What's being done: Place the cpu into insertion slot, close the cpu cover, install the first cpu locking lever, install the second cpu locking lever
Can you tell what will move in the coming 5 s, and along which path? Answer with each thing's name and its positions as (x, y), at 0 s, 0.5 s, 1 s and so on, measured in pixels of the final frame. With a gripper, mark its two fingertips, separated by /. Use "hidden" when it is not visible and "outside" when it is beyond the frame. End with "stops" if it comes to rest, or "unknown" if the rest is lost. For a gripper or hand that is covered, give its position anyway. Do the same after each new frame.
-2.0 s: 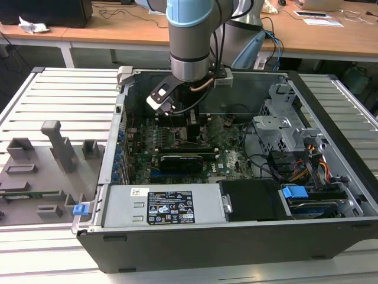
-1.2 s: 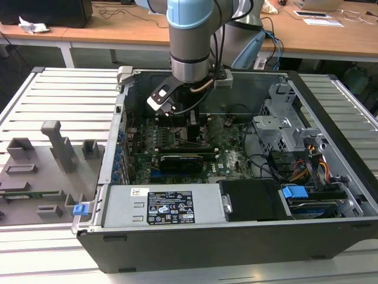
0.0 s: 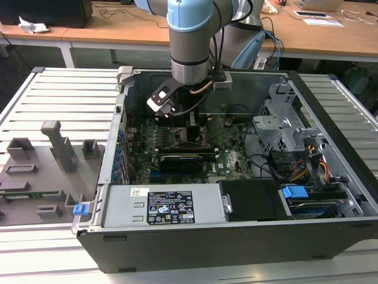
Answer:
gripper: (192, 143)/(191, 131) (192, 144)/(191, 132) (192, 144)/(191, 132) (192, 145)/(191, 131) (192, 145)/(191, 131) (193, 144)/(191, 130) (193, 142)/(191, 128) (193, 140)/(191, 128) (192, 137)/(191, 132) (192, 133)/(192, 133) (192, 133)/(192, 132)

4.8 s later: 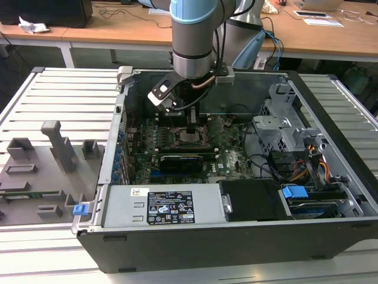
gripper: (192, 133)/(192, 133) (192, 132)/(192, 132) (192, 132)/(192, 132) (192, 132)/(192, 131) (192, 131)/(192, 131) (192, 129)/(192, 129) (192, 129)/(192, 129) (192, 125)/(192, 124) (194, 124)/(194, 124) (196, 124)/(196, 124) (197, 122)/(197, 122)

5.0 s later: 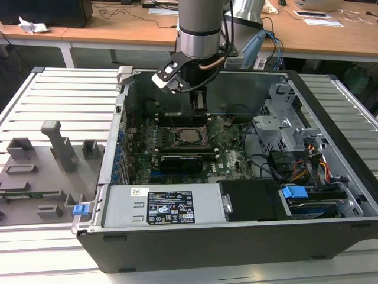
gripper: (197, 122)/(197, 122) (199, 122)/(199, 122) (204, 122)/(204, 121) (207, 122)/(207, 121) (208, 121)/(208, 121) (215, 121)/(215, 121) (217, 121)/(217, 121) (217, 121)/(217, 121) (219, 121)/(219, 121) stops

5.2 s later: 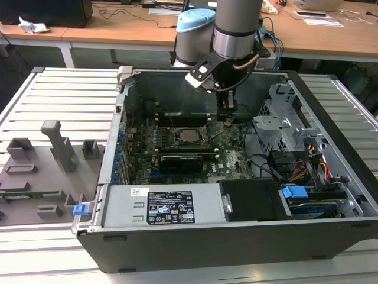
gripper: (221, 121)/(221, 121) (222, 121)/(222, 121) (223, 121)/(223, 121) (225, 121)/(224, 121) (226, 121)/(226, 121) (226, 121)/(226, 121) (229, 121)/(229, 121) (230, 122)/(230, 122) (230, 124)/(230, 124) (229, 125)/(229, 125) (228, 125)/(228, 125)

